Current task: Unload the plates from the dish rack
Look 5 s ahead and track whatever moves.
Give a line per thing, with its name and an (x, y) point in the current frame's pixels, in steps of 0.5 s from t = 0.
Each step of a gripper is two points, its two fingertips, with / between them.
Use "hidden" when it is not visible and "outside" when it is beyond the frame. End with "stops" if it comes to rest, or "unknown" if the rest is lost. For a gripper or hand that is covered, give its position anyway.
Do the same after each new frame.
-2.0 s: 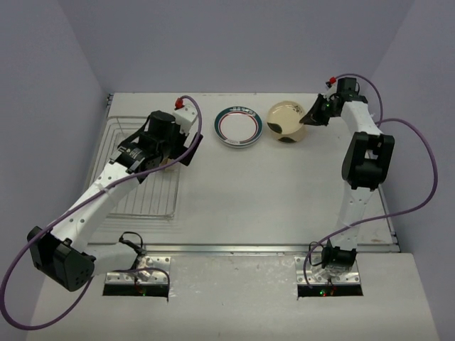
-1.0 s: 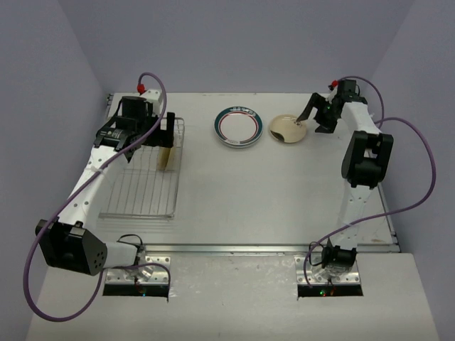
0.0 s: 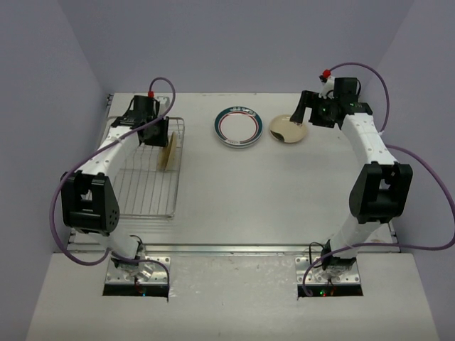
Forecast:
tan plate with small motifs: (165, 152) (157, 148) (154, 121) (212, 163) (214, 165) (225, 159) (288, 119) (290, 120) (287, 126) stops
robot's left gripper: (162, 143)/(166, 144) (159, 143)/(159, 143) (158, 117)/(158, 117) (207, 176)/(207, 176) (210, 182)/(210, 182) (214, 163)/(209, 186) (172, 121)/(193, 142) (170, 139)/(192, 154) (160, 141)/(184, 152) (161, 142)/(171, 144) (164, 146)/(172, 147)
robot's right gripper: (292, 119)/(312, 122) (291, 118)/(311, 122) (289, 117)/(308, 122) (255, 131)/(268, 134) (231, 170)/(241, 170) (235, 167)/(235, 167) (302, 126)/(302, 126) (303, 127)/(303, 127) (298, 123)/(308, 133) (306, 104)/(324, 113) (297, 111)/(316, 115)

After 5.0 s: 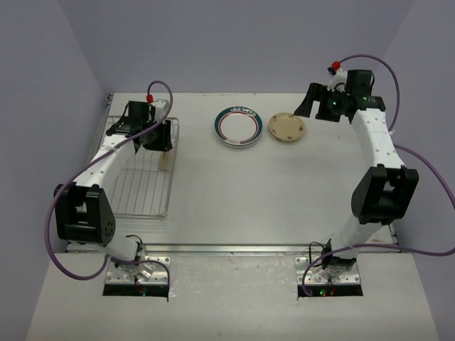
tan plate with small motifs: (166, 151) (166, 151) (166, 134) (194, 127) (209, 150) (232, 153) (282, 125) (293, 120) (291, 122) (287, 126) (287, 126)
robot's left gripper: (164, 146)/(171, 147) (169, 149)/(169, 150) (169, 135)/(169, 135) (191, 143)/(191, 143) (202, 180)/(202, 180) (205, 178)/(205, 178) (201, 124)/(208, 152) (172, 110)/(195, 128) (173, 123)/(196, 139) (171, 122)/(194, 138) (164, 129)/(188, 137)
robot's right gripper: (295, 112)/(314, 116) (291, 111)/(310, 113) (288, 112)/(306, 113) (273, 114)/(289, 119) (233, 149)/(246, 151) (229, 162)/(229, 162) (288, 130)/(288, 130) (305, 129)/(305, 129) (303, 124)/(303, 125) (289, 121)/(303, 133) (306, 126)/(329, 127)

